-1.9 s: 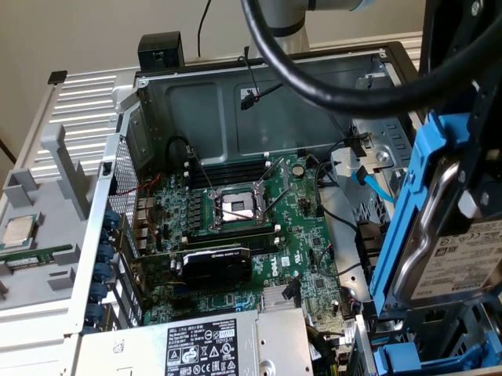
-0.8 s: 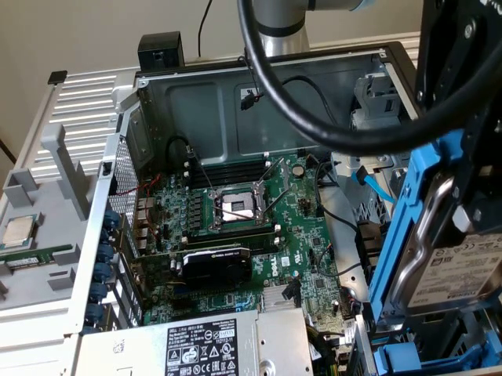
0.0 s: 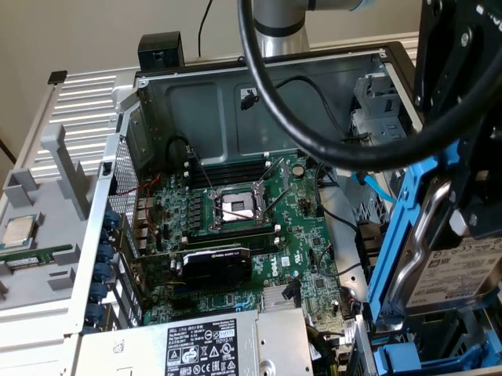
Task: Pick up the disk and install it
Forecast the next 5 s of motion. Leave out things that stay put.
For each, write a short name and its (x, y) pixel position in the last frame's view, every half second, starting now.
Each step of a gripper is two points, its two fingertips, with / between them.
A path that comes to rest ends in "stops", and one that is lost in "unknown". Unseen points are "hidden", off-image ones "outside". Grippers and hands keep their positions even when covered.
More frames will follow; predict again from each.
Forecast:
hard disk in blue caddy: (446, 239) (444, 240) (443, 241) (443, 241) (445, 242) (445, 243) (444, 245) (442, 248) (440, 251) (438, 253) (437, 255)
black two-finger gripper: (449, 247)/(443, 231) (449, 248)/(442, 232) (448, 248)/(442, 233) (448, 249)/(442, 233) (449, 249)/(443, 234) (449, 251)/(443, 235) (448, 253)/(441, 237) (446, 255)/(440, 240) (443, 259)/(437, 243) (441, 261)/(435, 246) (440, 263)/(435, 248)

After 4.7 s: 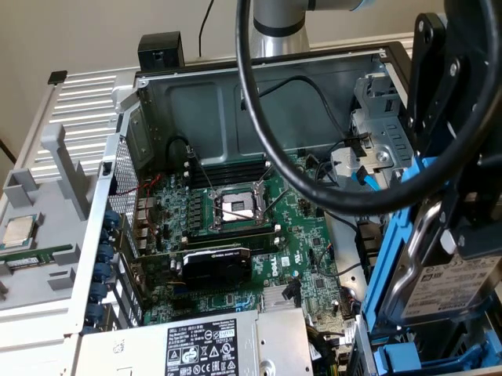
black two-finger gripper: (440, 262)/(435, 247) (440, 264)/(435, 248) (440, 265)/(435, 249) (440, 266)/(435, 251) (440, 267)/(434, 252) (438, 268)/(433, 253) (437, 269)/(431, 254) (435, 271)/(430, 255) (434, 272)/(429, 256) (433, 271)/(428, 255) (433, 268)/(429, 252)

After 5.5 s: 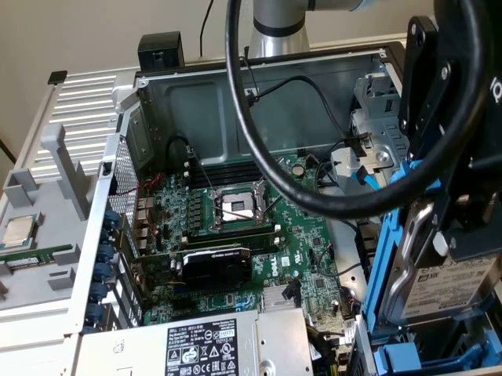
hard disk in blue caddy: (431, 255) (432, 250) (433, 246) (434, 242) (435, 238) (435, 236) (438, 236) (439, 236) stops
black two-finger gripper: (434, 264)/(429, 248) (434, 259)/(430, 244) (435, 255)/(430, 239) (436, 250)/(431, 234) (437, 245)/(432, 230) (437, 244)/(432, 228) (440, 244)/(435, 228) (442, 244)/(436, 228) (442, 244)/(436, 229) stops

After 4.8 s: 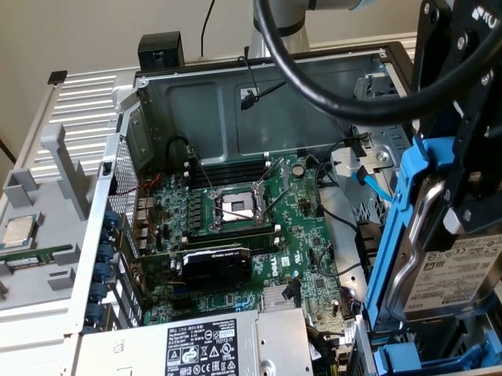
hard disk in blue caddy: (441, 239) (440, 241) (440, 243) (440, 244) (441, 244) (441, 245) (441, 246) (441, 248) stops
black two-finger gripper: (443, 247)/(438, 231) (442, 249)/(437, 234) (442, 252)/(436, 236) (442, 253)/(437, 237) (442, 253)/(437, 237) (443, 254)/(437, 238) (443, 254)/(437, 239) (442, 256)/(437, 240) stops

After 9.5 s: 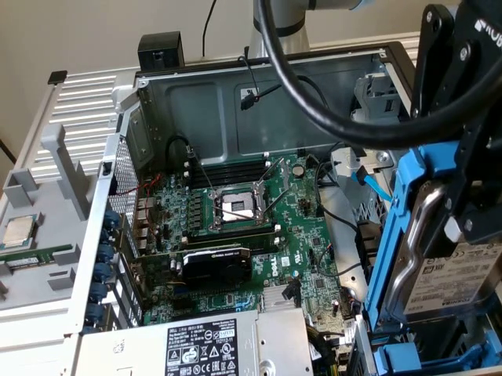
hard disk in blue caddy: (441, 243) (440, 245) (439, 247) (438, 249) (438, 249) (439, 249) (440, 248) (440, 249) stops
black two-finger gripper: (443, 253)/(438, 237) (442, 255)/(436, 240) (441, 257)/(435, 242) (439, 260)/(434, 244) (440, 260)/(435, 244) (441, 260)/(436, 244) (442, 259)/(437, 243) (442, 260)/(437, 244) stops

